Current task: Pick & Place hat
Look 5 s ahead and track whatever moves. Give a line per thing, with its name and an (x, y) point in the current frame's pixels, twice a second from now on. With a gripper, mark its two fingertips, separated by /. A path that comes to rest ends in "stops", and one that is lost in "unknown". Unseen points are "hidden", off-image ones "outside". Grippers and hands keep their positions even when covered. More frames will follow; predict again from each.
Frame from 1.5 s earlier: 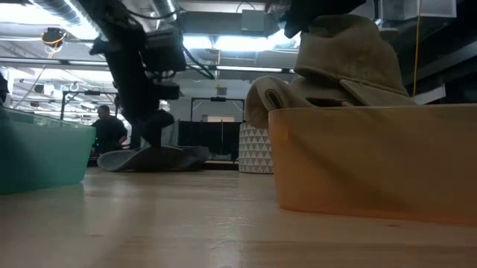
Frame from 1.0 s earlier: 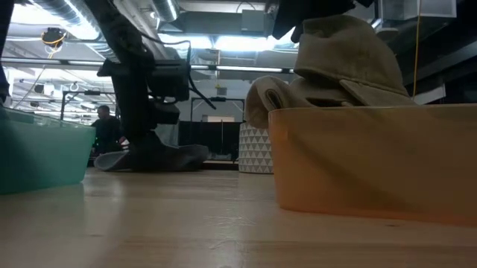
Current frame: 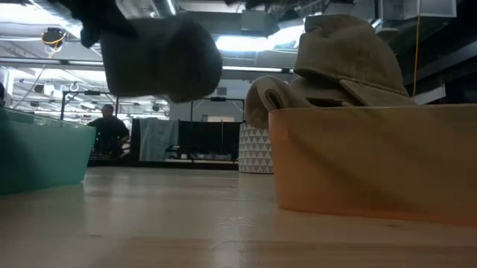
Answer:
gray baseball cap: (162, 57) (166, 39) (171, 21) (183, 11) (200, 7) (217, 3) (205, 5) (174, 12) (143, 19) (120, 15) (97, 11)
robot's left gripper: (138, 41)/(138, 40) outside outside outside outside outside outside outside outside outside outside
robot's right gripper: outside/(247, 2) outside outside outside outside outside outside outside outside outside outside

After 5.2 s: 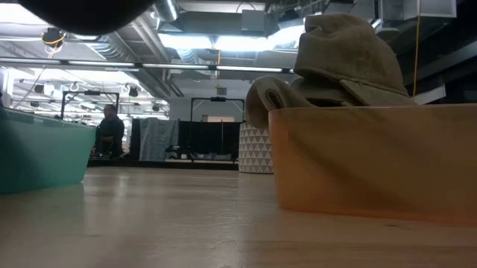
gray baseball cap: (88, 9) (80, 17) (73, 26) (53, 17) (36, 13) (31, 14) (42, 19) (54, 24) (103, 38) (185, 51) (178, 64)
robot's left gripper: outside outside outside outside outside outside outside outside outside outside (177, 6)/outside
robot's right gripper: outside outside outside outside outside outside outside outside outside outside (183, 6)/(183, 6)

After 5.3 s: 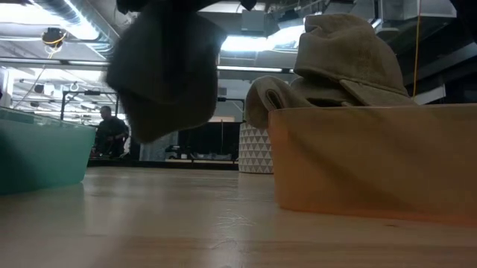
gray baseball cap: (168, 71) (160, 77) (136, 75) (96, 69) (38, 59) (13, 64) (16, 65) (15, 65) (20, 68) (12, 74) (8, 77)
robot's left gripper: (178, 16)/(185, 5) (159, 42)/(165, 38) (159, 40)/(160, 40) (121, 16)/(121, 16) outside outside outside (6, 1)/(6, 1) (27, 38)/(26, 38) outside outside
robot's right gripper: (182, 4)/(182, 5) (181, 6)/(182, 6) (175, 4)/(180, 8) outside outside stops

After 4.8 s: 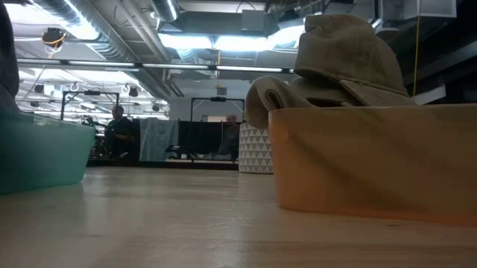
gray baseball cap: (6, 78) (10, 75) (7, 77) (5, 84) (4, 91) (4, 97) hidden hidden hidden hidden hidden
teal plastic bin: (42, 151) (42, 151) (42, 151) (42, 151) (41, 151) (40, 151) (33, 151) (27, 151) stops

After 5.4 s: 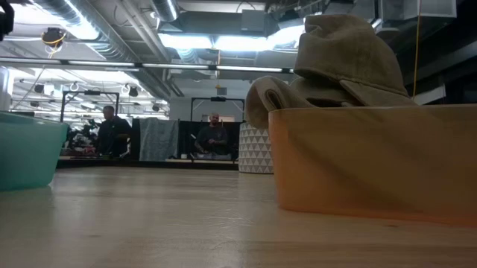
robot's left gripper: outside outside outside outside (86, 37)/(85, 36) (95, 48)/(94, 47) stops
robot's right gripper: outside outside outside outside outside outside outside outside outside (369, 0)/(356, 11) outside/(352, 6)

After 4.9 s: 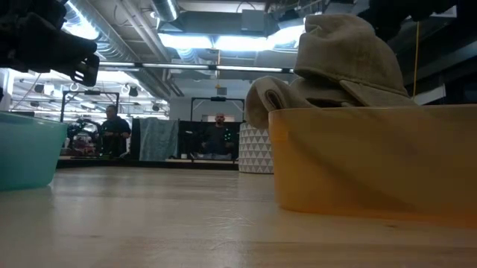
robot's right gripper: outside/(353, 11) (364, 33)/(359, 40) (388, 26)/(376, 31) (375, 60)/(367, 62) (385, 86)/(372, 85) (386, 64)/(373, 65) stops

